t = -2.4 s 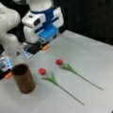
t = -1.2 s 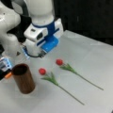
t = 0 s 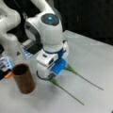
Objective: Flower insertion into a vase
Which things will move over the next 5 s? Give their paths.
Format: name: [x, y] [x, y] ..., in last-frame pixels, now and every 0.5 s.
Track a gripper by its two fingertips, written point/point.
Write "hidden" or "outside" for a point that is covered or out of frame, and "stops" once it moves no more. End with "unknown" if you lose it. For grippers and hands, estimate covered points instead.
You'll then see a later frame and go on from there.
red tulip: [60, 85] [60, 85] [60, 85] [60, 85] [60, 85] [60, 85] [61, 83] [61, 76] [60, 69] [57, 61] [50, 52]
gripper: [51, 75]/[60, 66] [50, 82]/[59, 72] [50, 86]/[60, 76] [51, 90]/[60, 80] [52, 89]/[61, 81] [56, 87]/[59, 83] [59, 83]/[59, 83] [58, 75]/[59, 75] [58, 68]/[58, 68] [55, 61]/[55, 60] [48, 53]/[49, 52]

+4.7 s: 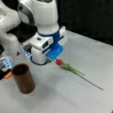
red tulip: [54, 58] [48, 48] [40, 41] [29, 43] [10, 43] [5, 55] [3, 57] [4, 55] [4, 52] [5, 50] [4, 54]
gripper: [52, 58]/[53, 58] [45, 48]/[46, 48] [37, 42]/[38, 41] [27, 45]/[28, 45] [11, 45]/[12, 45] outside outside outside outside outside outside

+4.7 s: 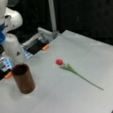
red tulip: [5, 52] [4, 56] [4, 57] [5, 58] [6, 58] [9, 60] [9, 62] [9, 65] [8, 66] stops
gripper: outside outside outside outside outside [9, 60]/[10, 60] [12, 65]/[14, 63] [10, 70]/[21, 61] [24, 69]/[37, 58] [38, 65]/[49, 53] [43, 63]/[54, 52]

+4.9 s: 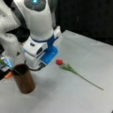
gripper: [42, 64]/[53, 53] [54, 59]/[65, 49] [62, 60]/[72, 51] [66, 64]/[75, 55] [68, 67]/[77, 58] [69, 74]/[77, 65] [70, 78]/[79, 69] [71, 80]/[80, 72] [73, 79]/[77, 75] [76, 77]/[76, 76] [77, 75]/[77, 75]

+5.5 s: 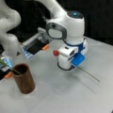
red tulip: [75, 65] [69, 56] [63, 48] [58, 45] [44, 40] [25, 40] [13, 42] [8, 45] [6, 47] [6, 50] [6, 52]
gripper: [74, 66]/[74, 66] [66, 58]/[67, 57] [62, 50]/[63, 49] [57, 47]/[58, 46] [45, 42]/[45, 42] [23, 43]/[24, 43] [12, 44]/[13, 44] [6, 45]/[6, 44] outside outside outside

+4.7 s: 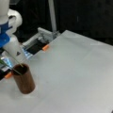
red tulip: [6, 50] [6, 53] [6, 54] [8, 53] [10, 55] [11, 57] [14, 59] [18, 61] [23, 60] [27, 60] [29, 60]
gripper: outside outside outside outside/[0, 45] [3, 52]/[4, 51] [8, 59]/[9, 58] [13, 61]/[14, 61] [16, 69]/[21, 65] [17, 67]/[28, 58] [28, 59]/[40, 49] [37, 58]/[48, 48]

